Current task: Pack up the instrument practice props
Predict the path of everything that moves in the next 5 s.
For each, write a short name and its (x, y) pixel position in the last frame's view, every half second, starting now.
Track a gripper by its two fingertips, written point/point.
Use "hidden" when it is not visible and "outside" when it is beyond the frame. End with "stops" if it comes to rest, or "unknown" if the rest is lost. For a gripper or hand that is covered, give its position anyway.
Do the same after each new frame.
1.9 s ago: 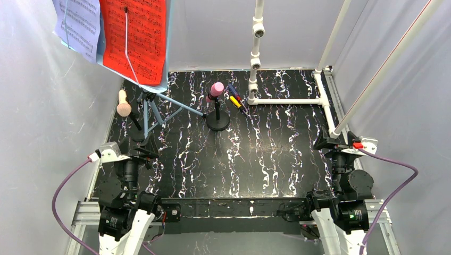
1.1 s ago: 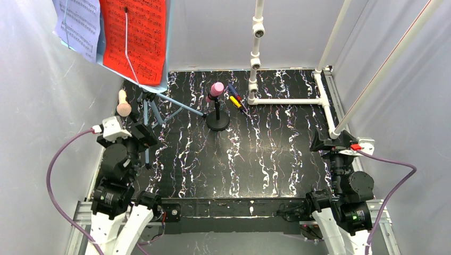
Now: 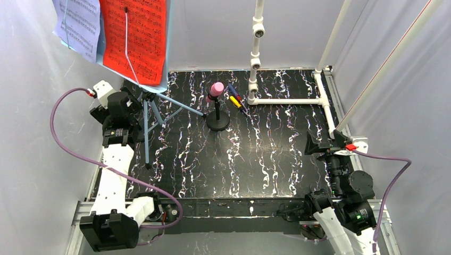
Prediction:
beige toy microphone: hidden hidden hidden hidden (122, 116) (165, 124) (200, 130) (213, 131) (217, 134) stops
black round-base microphone stand: (135, 127) (135, 127) (135, 132) (132, 136) (137, 142) (177, 152) (206, 158) (214, 161) stops
left gripper: (92, 111)/(127, 87) (98, 105)/(128, 87) (101, 107)/(127, 97) (102, 116)/(121, 108) (110, 124)/(122, 119) (150, 134)/(157, 126) (183, 139)/(187, 128) (200, 136)/(201, 126) (205, 139)/(206, 129) stops
right gripper: (308, 132)/(335, 130) (308, 132)/(335, 130) (308, 132)/(335, 130) (308, 131)/(336, 130) (307, 131)/(334, 129) (296, 131)/(322, 128) (281, 133)/(303, 127) (255, 141)/(271, 130) (233, 154)/(246, 140) (221, 162)/(236, 147) (215, 159)/(231, 144)

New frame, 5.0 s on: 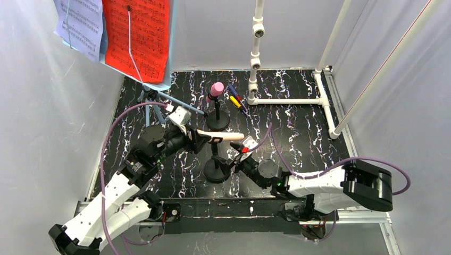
beige toy microphone: (216, 137) (216, 142) (216, 145) (214, 148) (211, 148) (211, 148) (215, 145) (222, 142) (217, 144) (209, 147) (201, 151)
black round-base microphone stand: (216, 162) (217, 163) (217, 164) (216, 164) (216, 165) (216, 165) (221, 163) (228, 159) (239, 155) (252, 150) (265, 145)
left gripper: (207, 142)/(207, 132) (205, 149)/(205, 140) (197, 152)/(208, 142) (196, 155)/(211, 145) (202, 159)/(215, 146) (202, 159)/(214, 146) (205, 157)/(215, 144) (210, 155)/(217, 142) (206, 157)/(212, 143) (199, 160)/(205, 145) (192, 162)/(198, 147)
right gripper: (214, 158)/(230, 144) (208, 158)/(225, 145) (211, 156)/(223, 148) (212, 156)/(221, 150) (212, 157)/(219, 151) (212, 157)/(220, 151) (217, 155)/(225, 149) (224, 151)/(232, 145) (236, 145)/(244, 140) (251, 139)/(259, 135) (265, 132)/(274, 129)

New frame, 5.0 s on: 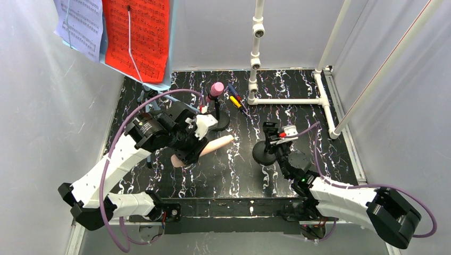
beige toy microphone: (201, 151) (211, 150) (213, 147) (214, 144) (214, 144) (215, 145) (221, 146) (226, 144) (228, 143) (224, 140) (211, 169)
black round-base microphone stand: (266, 145) (289, 131) (305, 117) (314, 107) stops
left gripper: (192, 163)/(197, 147) (200, 163)/(204, 147) (202, 161)/(206, 146) (202, 159)/(206, 144) (202, 159)/(206, 144) (203, 160)/(208, 144) (210, 160)/(213, 146) (216, 160)/(216, 146) (219, 159)/(217, 147) (217, 157)/(214, 144) (213, 155)/(209, 144)
right gripper: (266, 132)/(275, 129) (290, 115)/(298, 114) (306, 102)/(314, 100) (316, 92)/(327, 91) (313, 91)/(337, 90) (297, 104)/(322, 102) (273, 125)/(291, 122) (247, 137)/(261, 135) (232, 139)/(241, 139) (238, 134)/(245, 133) (234, 133)/(247, 132)

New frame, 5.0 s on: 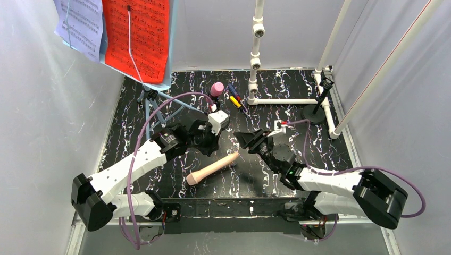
beige toy microphone: (211, 169) (209, 171) (209, 171) (210, 171) (210, 170) hidden hidden hidden (276, 108) stops
left gripper: (213, 155)/(209, 144) (202, 152)/(194, 144) (187, 146)/(183, 128) (180, 142)/(177, 119) (178, 142)/(175, 118) (179, 142)/(175, 118) (179, 143)/(176, 118) (179, 143)/(176, 118) (181, 144)/(177, 118) (183, 144)/(180, 119) (185, 145)/(184, 120)
right gripper: (234, 133)/(247, 132) (229, 161)/(238, 167) (214, 176)/(216, 167) (207, 180)/(205, 166) (216, 171)/(214, 159) (245, 149)/(243, 138) (264, 130)/(263, 119) (269, 120)/(268, 108) (271, 115)/(272, 101) (268, 117)/(273, 98) (243, 121)/(263, 95)

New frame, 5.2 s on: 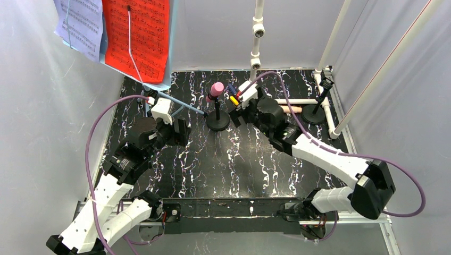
pink toy microphone: (215, 92) (215, 92) hidden (218, 100) (228, 120) (228, 135) (226, 143) (223, 144) (219, 147) (219, 153) (220, 153)
black round-base microphone stand: (217, 115) (217, 115) (217, 116) (220, 124) (227, 146) (225, 159) (222, 163) (218, 163) (215, 162) stops
left gripper: (186, 146)/(185, 120) (187, 147)/(187, 121) (188, 147)/(188, 121) (190, 148)/(190, 122) (202, 155)/(203, 130) (218, 167)/(219, 143) (223, 168)/(220, 150) (222, 161)/(216, 151) (219, 159)/(213, 152) stops
right gripper: (234, 123)/(259, 94) (210, 108)/(236, 86) (208, 101)/(228, 88) (215, 106)/(227, 99) (224, 124)/(236, 118) (223, 140)/(237, 132) (224, 150)/(237, 139) (227, 157)/(239, 145) (229, 163)/(239, 148) (231, 166)/(233, 146) (229, 164)/(231, 144)

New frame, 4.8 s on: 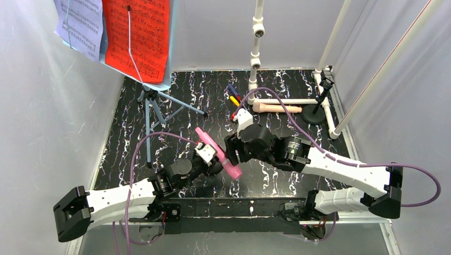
pink toy microphone: (220, 154) (220, 153) (220, 152) (220, 151) (220, 151) (219, 151) (226, 159) (240, 176) (250, 180) (254, 160) (273, 146)
black round-base microphone stand: (212, 161) (212, 161) (212, 161) (212, 160) (212, 160) (213, 161) (207, 159) (193, 152) (184, 148) (186, 148) (197, 151)
left gripper: (219, 161)/(213, 155) (219, 161)/(213, 154) (219, 160)/(212, 153) (218, 159)/(212, 152) (217, 156)/(210, 150) (216, 155)/(209, 149) (210, 151)/(203, 146) (197, 142)/(189, 139) (189, 137)/(180, 134) (191, 138)/(182, 134) (203, 143)/(194, 138)
right gripper: (230, 163)/(231, 142) (228, 164)/(232, 148) (226, 165)/(232, 153) (224, 165)/(232, 157) (223, 164)/(232, 156) (224, 164)/(232, 156) (230, 172)/(238, 163) (244, 186)/(250, 176) (253, 188)/(259, 180) (251, 168)/(261, 166) (265, 150)/(275, 155)

